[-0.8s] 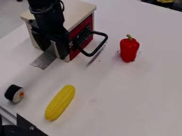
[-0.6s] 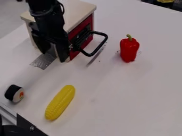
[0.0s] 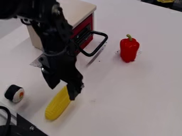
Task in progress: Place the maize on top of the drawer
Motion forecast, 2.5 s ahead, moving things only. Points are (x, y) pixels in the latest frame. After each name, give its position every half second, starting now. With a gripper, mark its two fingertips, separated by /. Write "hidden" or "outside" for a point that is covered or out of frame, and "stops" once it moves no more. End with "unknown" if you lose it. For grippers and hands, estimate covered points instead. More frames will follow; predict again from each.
yellow toy corn cob: (60, 103) (61, 97) (63, 70) (65, 37) (56, 13) (56, 15)
black robot gripper: (52, 89)/(72, 100) (45, 98)/(65, 110) (50, 73)/(67, 83) (52, 41)/(67, 50) (46, 15)/(60, 22) (45, 15)/(59, 22)

